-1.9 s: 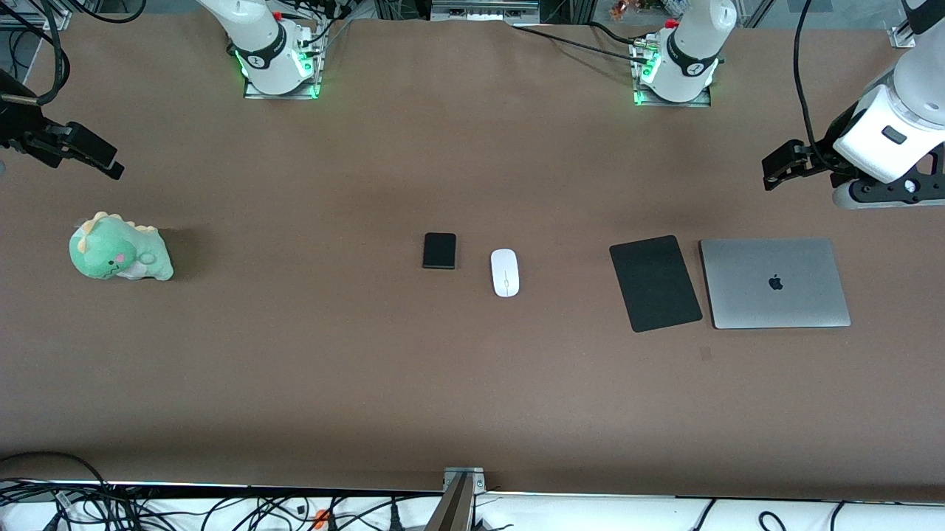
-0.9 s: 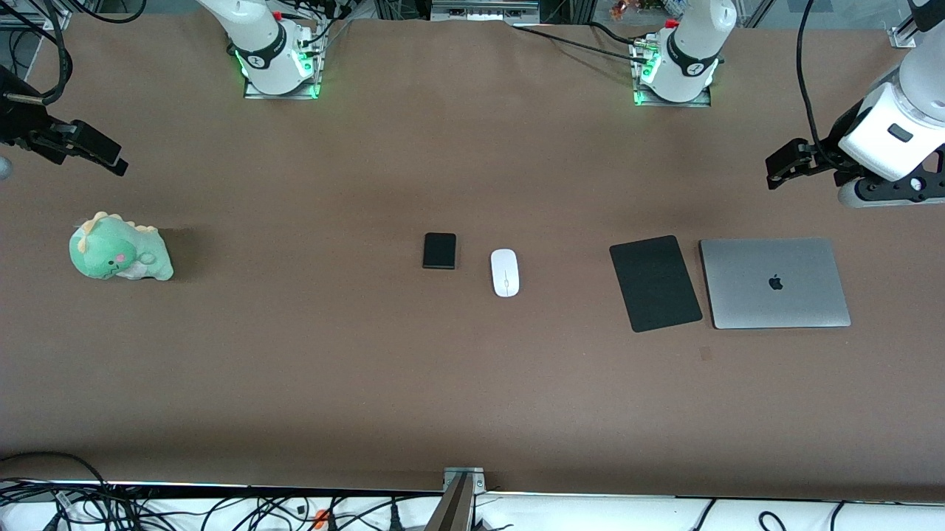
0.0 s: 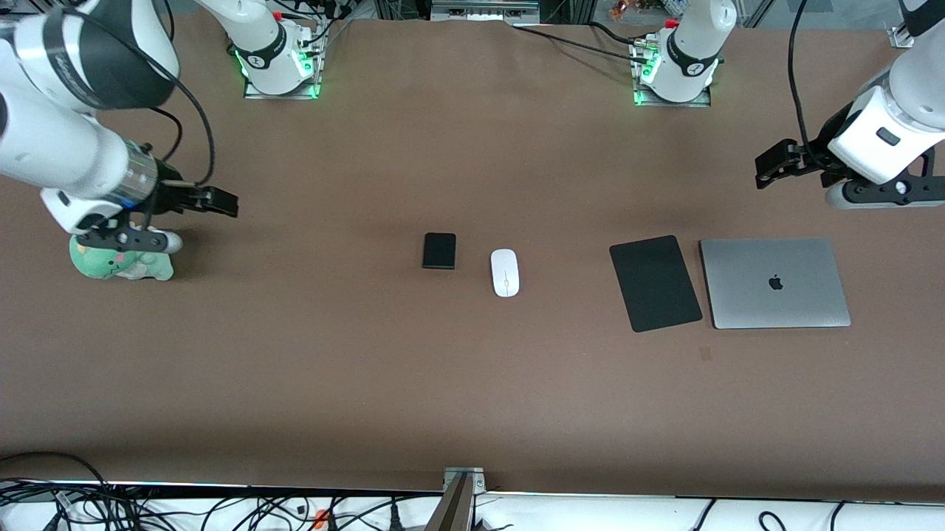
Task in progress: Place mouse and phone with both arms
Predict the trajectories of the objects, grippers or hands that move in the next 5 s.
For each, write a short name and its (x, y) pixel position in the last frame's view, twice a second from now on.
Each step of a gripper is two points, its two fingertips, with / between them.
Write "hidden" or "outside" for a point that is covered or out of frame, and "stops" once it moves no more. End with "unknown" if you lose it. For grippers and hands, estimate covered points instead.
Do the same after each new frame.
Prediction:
white computer mouse: (505, 273) (505, 273) (505, 273) (505, 273) (505, 273) (505, 273) hidden hidden (620, 304) (635, 293) (651, 278)
robot's left gripper: (759, 182)/(819, 180) (695, 210)/(748, 209) (602, 246)/(648, 242) (543, 274)/(583, 266) (495, 266)/(533, 261) (481, 261)/(518, 258) (481, 262)/(518, 260) (495, 269)/(519, 268) (564, 291)/(590, 290) (626, 274)/(651, 273) (636, 266)/(659, 264)
robot's right gripper: (184, 209)/(233, 212) (251, 240)/(296, 242) (328, 248)/(370, 252) (339, 252)/(380, 256) (339, 253)/(379, 256) (339, 253)/(379, 256) (339, 253)/(379, 256) (339, 253)/(379, 256) (339, 253)/(379, 257) (362, 248)/(403, 250) (391, 246)/(430, 249)

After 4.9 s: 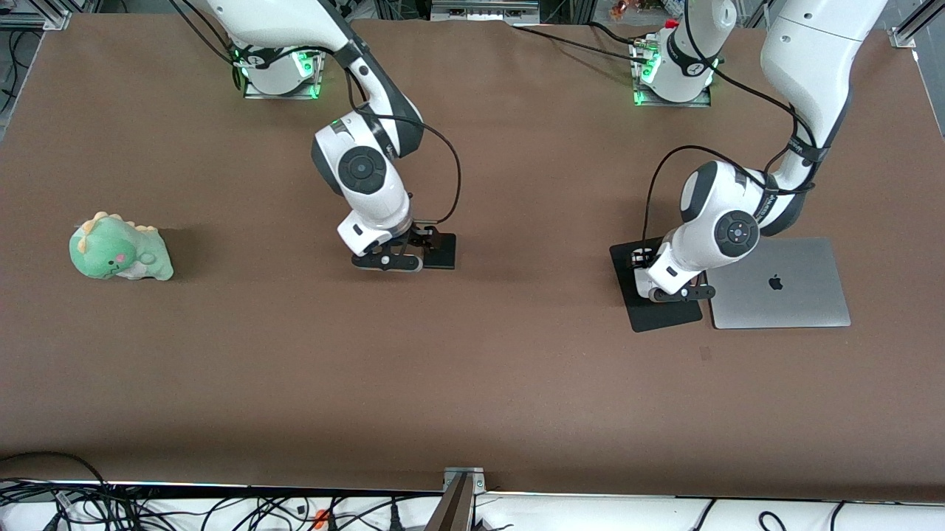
white computer mouse: (648, 277) (663, 280) (676, 283) stops
small black phone: (439, 251) (439, 251) (439, 251) (439, 251) hidden hidden (380, 289) (296, 300) (248, 283) (234, 275) (227, 268)
robot's left gripper: (632, 265)/(656, 263) (649, 273)/(672, 271) (676, 283)/(712, 279) (714, 268)/(759, 264) (750, 246)/(802, 245) (773, 215)/(831, 214) (780, 207)/(839, 205) (784, 203)/(844, 200) (790, 199)/(851, 196) (793, 205)/(855, 202) (783, 209)/(844, 206)
robot's right gripper: (387, 247)/(426, 249) (404, 249)/(442, 252) (414, 254)/(452, 257) (419, 255)/(456, 258) (422, 257)/(456, 258) (417, 259)/(448, 259) (358, 285)/(391, 282) (269, 305)/(304, 301) (230, 289)/(262, 288) (214, 277)/(245, 277) (204, 269)/(235, 269)

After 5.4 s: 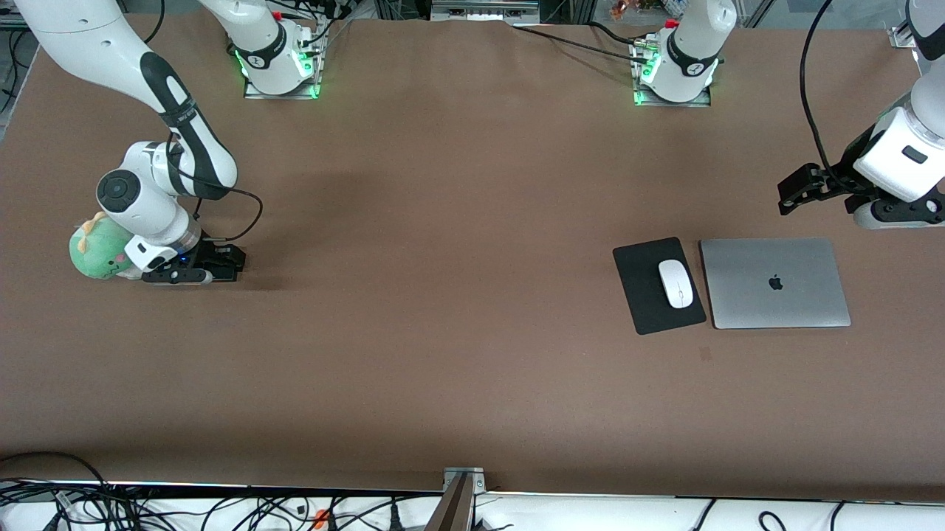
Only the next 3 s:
robot's right gripper: (201, 268)/(237, 268) (196, 268)/(234, 267) (167, 260)/(210, 260) (126, 241)/(174, 241) (80, 184)/(135, 184) (51, 177)/(111, 178) (55, 173)/(114, 175)

